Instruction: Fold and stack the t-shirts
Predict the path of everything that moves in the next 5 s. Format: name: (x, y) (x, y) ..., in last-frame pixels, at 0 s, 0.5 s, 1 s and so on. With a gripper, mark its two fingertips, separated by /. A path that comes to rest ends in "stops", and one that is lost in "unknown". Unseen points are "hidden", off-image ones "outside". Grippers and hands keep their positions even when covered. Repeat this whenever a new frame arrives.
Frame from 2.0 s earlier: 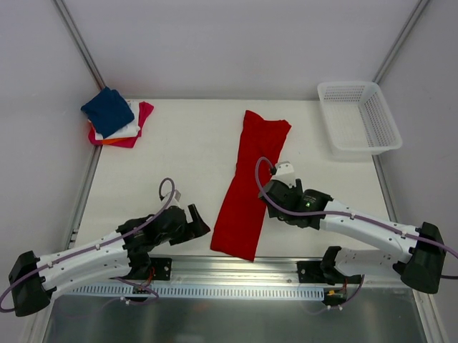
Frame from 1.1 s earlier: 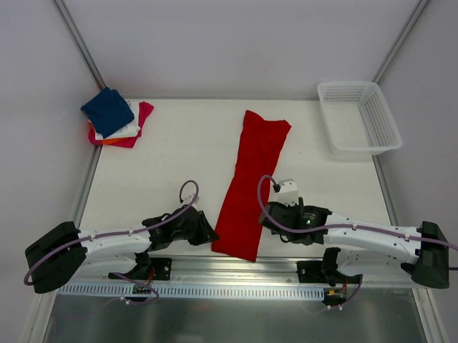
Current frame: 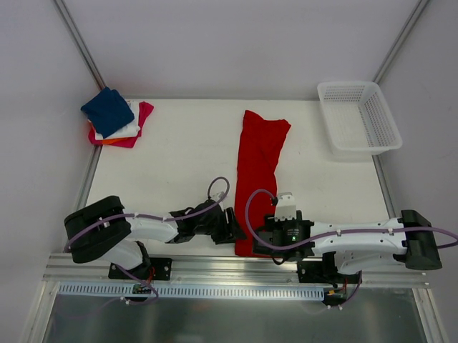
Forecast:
robot's left gripper: (237, 239)/(246, 236) (228, 236)/(238, 233) (233, 237)/(242, 233) (236, 237)/(244, 234) (239, 240)/(246, 237) (237, 242)/(244, 238) (235, 242)/(242, 239) (235, 242)/(242, 239) (235, 242)/(242, 239) (237, 242)/(244, 239) (239, 242)/(241, 242)
robot's right gripper: (274, 231)/(291, 229) (275, 233)/(292, 232) (278, 235)/(290, 238) (274, 239)/(285, 243) (270, 243)/(279, 247) (275, 239)/(283, 245) (279, 236)/(288, 242) (287, 237)/(300, 241) (281, 243)/(295, 247) (268, 243)/(281, 246) (269, 247)/(271, 247)

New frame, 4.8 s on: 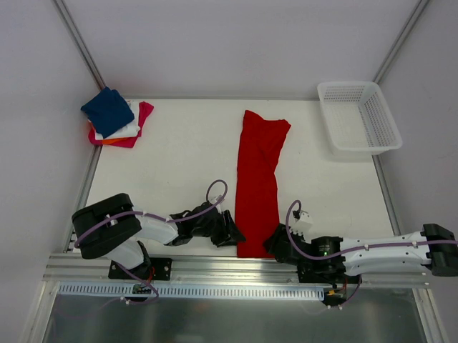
red t-shirt: (260, 183) (260, 183) (260, 180) (260, 171) (260, 165) (260, 159) (260, 154) stops
robot's left gripper: (238, 242)/(245, 239) (240, 242)/(241, 242) (239, 236)/(240, 236) (242, 213)/(243, 213) (245, 190)/(246, 190) (243, 171)/(244, 171) (243, 158)/(243, 158) (241, 155)/(241, 155) (241, 153)/(242, 153) (231, 152)/(247, 143) (226, 155)/(242, 145)
robot's right gripper: (265, 243)/(275, 246) (270, 247)/(270, 247) (271, 241)/(271, 241) (277, 223)/(277, 223) (282, 200)/(282, 200) (278, 178)/(278, 178) (275, 163)/(275, 163) (272, 159)/(272, 159) (273, 158)/(273, 158) (274, 157)/(281, 159) (276, 154)/(286, 155)

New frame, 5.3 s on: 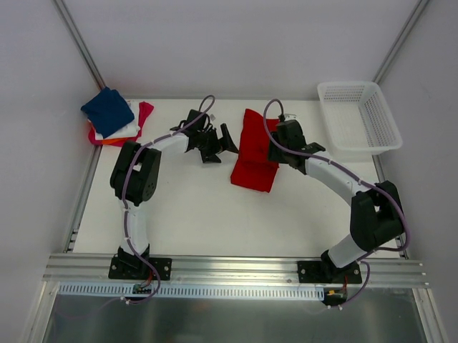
robot's left gripper: (222, 161)/(239, 152) (223, 175)/(241, 167) (223, 175)/(241, 168) (222, 176)/(241, 168) (223, 176)/(241, 168) (223, 176)/(241, 168) (223, 176)/(241, 168) (219, 178)/(237, 170) (211, 177)/(229, 168) stops
robot's right gripper: (269, 155)/(279, 156) (257, 169)/(266, 169) (252, 174)/(258, 174) (249, 164)/(255, 164) (252, 164)/(258, 164) (252, 166)/(258, 166) (252, 170)/(258, 170) (251, 161)/(257, 162) (255, 150)/(261, 151) (268, 136)/(275, 136) (251, 149)/(258, 149)

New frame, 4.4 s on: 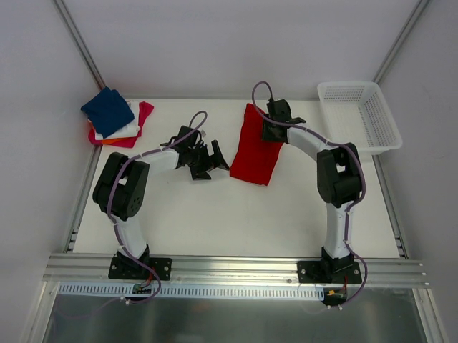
red t-shirt: (259, 145) (257, 146) (256, 148) (251, 155) (242, 183) (251, 192) stops
robot's left gripper: (211, 177)/(229, 168) (211, 177)/(229, 168) (209, 178)/(227, 169) (204, 170)/(222, 161) (200, 167)/(218, 158) (199, 172)/(217, 163) (197, 175)/(215, 167) (209, 209)/(229, 204) (215, 223)/(236, 219) (235, 228)/(253, 225) (235, 238)/(254, 234)
robot's right gripper: (264, 139)/(270, 139) (259, 144)/(265, 144) (245, 156)/(253, 156) (234, 165)/(243, 165) (228, 199)/(237, 198) (241, 208)/(251, 207) (234, 196)/(245, 194) (258, 196)/(271, 194) (275, 218)/(289, 217) (277, 225)/(291, 225) (270, 229)/(284, 228)

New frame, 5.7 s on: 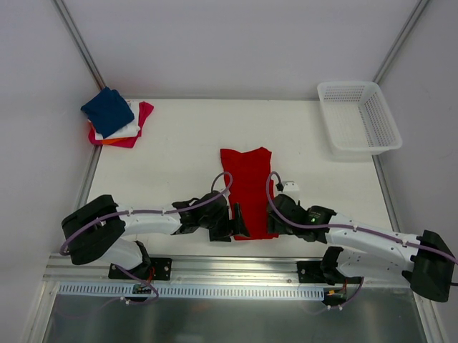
red t-shirt: (250, 192) (250, 192) (250, 192) (250, 192) (250, 190) (248, 183) (248, 174) (246, 170) (244, 166) (245, 163) (245, 161)
robot's left gripper: (231, 239)/(249, 235) (233, 239)/(251, 235) (242, 239)/(251, 237) (245, 240)/(246, 240) (242, 238)/(243, 237) (238, 214)/(239, 213) (239, 183)/(240, 183) (240, 168)/(241, 168) (233, 156)/(235, 156) (224, 150)/(243, 144) (214, 153)/(234, 147)
robot's right gripper: (268, 224)/(283, 224) (265, 228)/(279, 227) (267, 232)/(271, 231) (267, 232)/(267, 232) (265, 226)/(265, 226) (262, 208)/(262, 208) (268, 182)/(268, 182) (267, 164)/(267, 164) (260, 151)/(260, 151) (262, 146)/(267, 146) (268, 145)/(277, 145)

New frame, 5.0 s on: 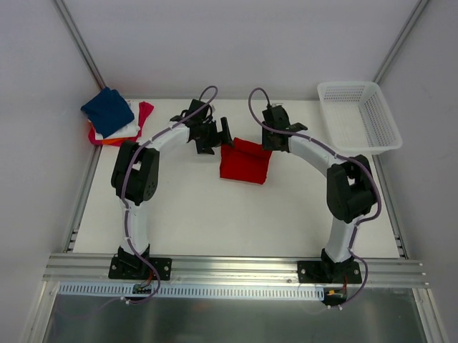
robot's left gripper: (215, 152)/(234, 146) (206, 167)/(226, 160) (202, 169)/(223, 163) (200, 174)/(221, 168) (200, 172)/(221, 166) (200, 172)/(221, 166) (198, 173)/(219, 167) (198, 173)/(219, 167) (198, 173)/(219, 167) (198, 170)/(219, 164) (211, 162)/(229, 155)
robot's right gripper: (268, 146)/(276, 146) (260, 138)/(270, 137) (250, 153)/(258, 152) (248, 145)/(255, 145) (248, 145)/(255, 145) (245, 133)/(252, 132) (235, 146)/(241, 146) (242, 142)/(249, 141) (255, 161)/(262, 160) (255, 157)/(262, 157) (264, 137)/(272, 137)

